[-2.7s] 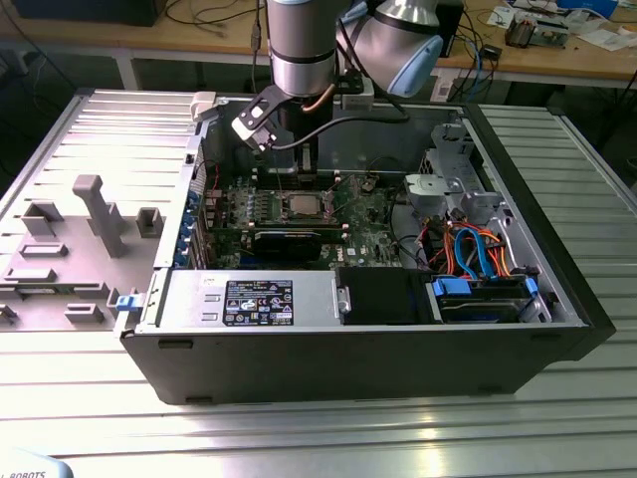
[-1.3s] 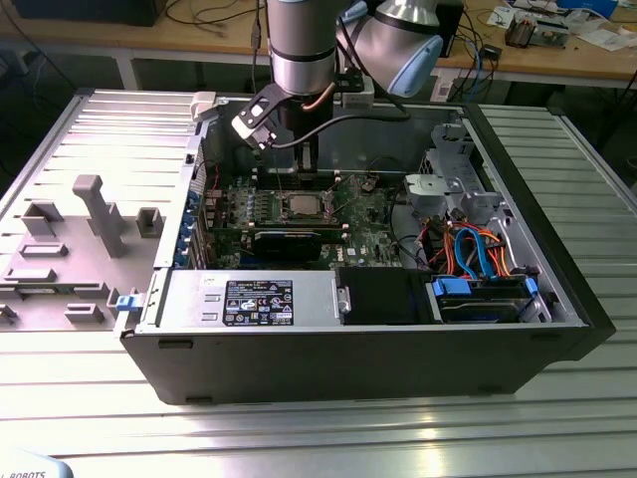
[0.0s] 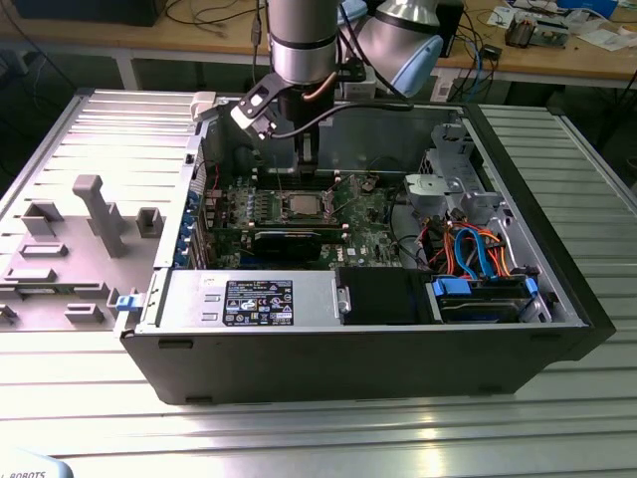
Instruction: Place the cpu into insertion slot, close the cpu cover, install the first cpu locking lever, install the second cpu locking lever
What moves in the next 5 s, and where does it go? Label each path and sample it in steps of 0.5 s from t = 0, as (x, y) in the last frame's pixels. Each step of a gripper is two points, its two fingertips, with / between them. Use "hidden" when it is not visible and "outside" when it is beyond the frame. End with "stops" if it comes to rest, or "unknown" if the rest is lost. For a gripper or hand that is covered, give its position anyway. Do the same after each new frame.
gripper: (307, 180)/(307, 180) (307, 178)/(307, 178) (308, 176)/(308, 176) (308, 173)/(308, 173) (308, 171)/(308, 170) (309, 171)/(309, 170) (309, 171)/(309, 170) stops

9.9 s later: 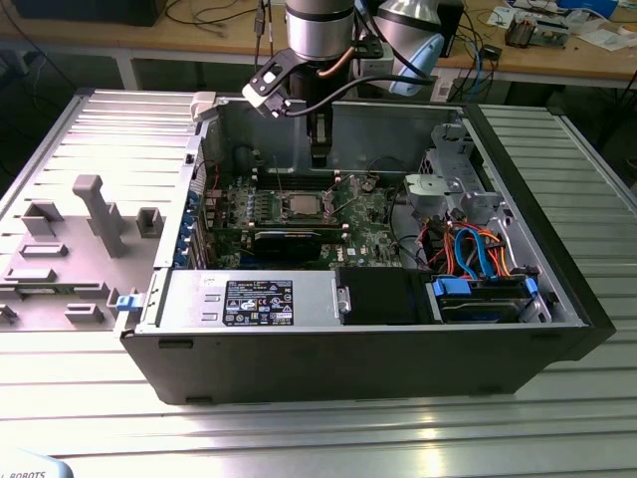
gripper: (319, 166)/(319, 166) (320, 166)/(320, 166) (321, 166)/(321, 166) (321, 166)/(321, 166) (322, 166)/(322, 166) (322, 166)/(322, 166) (323, 166)/(323, 166) (324, 166)/(324, 166) (326, 166)/(326, 166) (329, 166)/(329, 166) (332, 166)/(332, 166)

